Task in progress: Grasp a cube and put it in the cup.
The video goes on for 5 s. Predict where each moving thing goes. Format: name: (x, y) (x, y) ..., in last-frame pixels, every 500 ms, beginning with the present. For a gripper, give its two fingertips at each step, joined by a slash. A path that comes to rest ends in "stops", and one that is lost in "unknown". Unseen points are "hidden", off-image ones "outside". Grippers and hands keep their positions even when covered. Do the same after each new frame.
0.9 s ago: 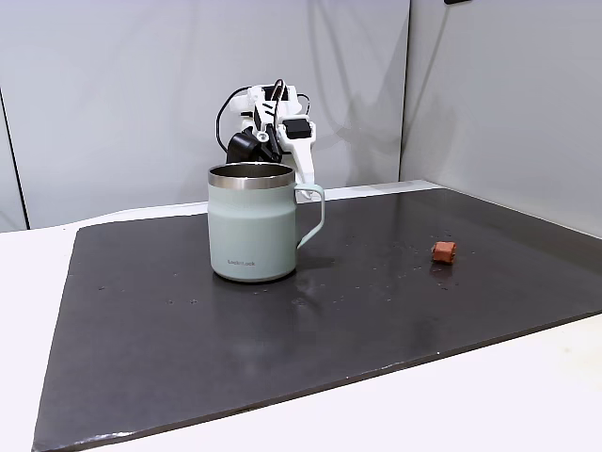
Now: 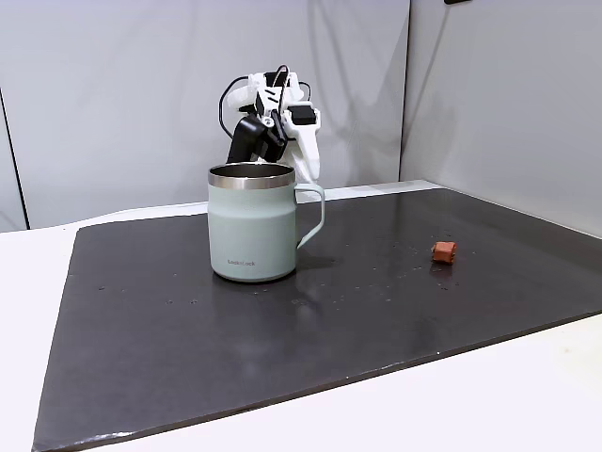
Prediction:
small red-orange cube: (443, 252) (443, 252) (443, 252) (443, 252) (443, 252) (443, 252) (443, 252) (442, 252) (434, 251) (432, 236) (428, 168)
white robot gripper: (311, 181)/(315, 179) (347, 177)/(352, 177) (383, 173)/(389, 174) (416, 184)/(423, 183) (424, 210)/(434, 208) (424, 221)/(461, 219) (419, 242)/(462, 242) (418, 254)/(458, 256) (419, 256)/(448, 259) (420, 243)/(445, 245) (414, 177)/(440, 172)

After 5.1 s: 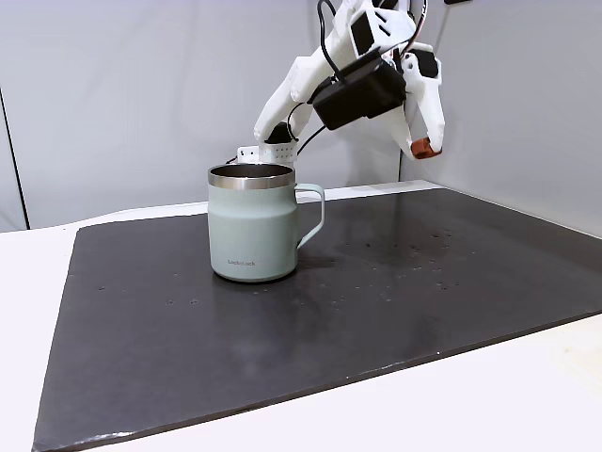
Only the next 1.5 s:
small red-orange cube: (426, 148) (385, 106) (248, 116) (246, 150)
white robot gripper: (412, 158)/(437, 151) (372, 118)/(392, 106) (246, 121)/(245, 119) (239, 144)/(244, 138)

